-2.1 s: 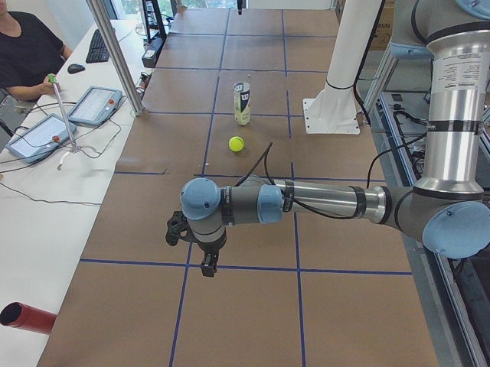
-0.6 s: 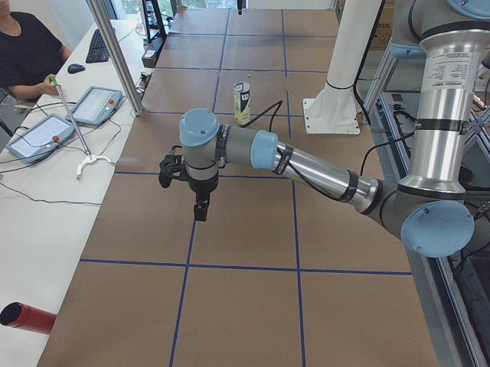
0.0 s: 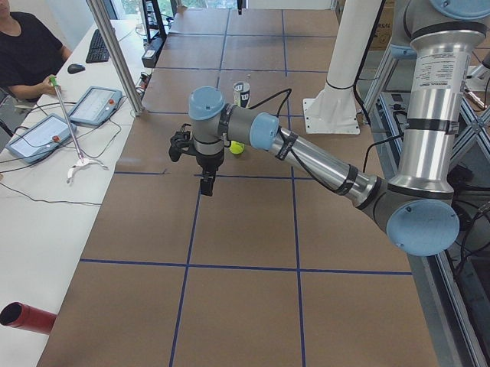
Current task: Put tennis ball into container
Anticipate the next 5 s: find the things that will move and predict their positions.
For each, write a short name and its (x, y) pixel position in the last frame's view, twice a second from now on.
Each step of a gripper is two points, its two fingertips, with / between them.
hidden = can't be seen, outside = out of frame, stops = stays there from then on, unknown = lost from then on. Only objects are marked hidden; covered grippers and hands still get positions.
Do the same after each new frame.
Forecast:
yellow tennis ball: (237, 146) (237, 146) (237, 146) (237, 146) (237, 146) (237, 146) (236, 146) (235, 141) (234, 126) (234, 97) (237, 83)
left gripper: (206, 196)/(207, 191) (211, 175)/(213, 171) (219, 155)/(220, 151) (226, 140)/(227, 137) (229, 145)/(230, 140) (232, 150)/(233, 143) (235, 153)/(236, 145) (234, 149)/(234, 141) (234, 133)/(234, 126) (235, 103)/(235, 96) (239, 88)/(239, 82)

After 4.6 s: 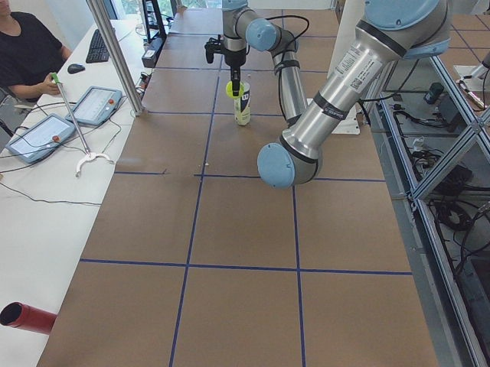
yellow tennis ball: (234, 89) (238, 80) (241, 76) (242, 81) (242, 86) (242, 90) stops
left gripper: (236, 96)/(236, 89) (240, 86)/(240, 80) (243, 80)/(243, 74) (243, 82)/(242, 77) (242, 84)/(242, 79) (238, 89)/(238, 85) (223, 106)/(223, 101) (207, 122)/(209, 117) (190, 158)/(193, 152) (171, 219)/(175, 213) (175, 244)/(178, 238)

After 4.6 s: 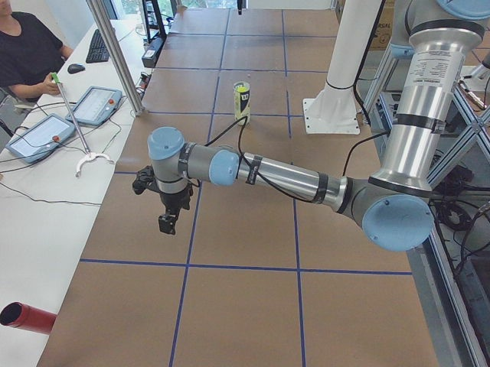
left gripper: (166, 234)/(170, 229) (178, 247)/(181, 241) (189, 260)/(192, 254) (200, 273)/(203, 267) (204, 279)/(206, 273) stops

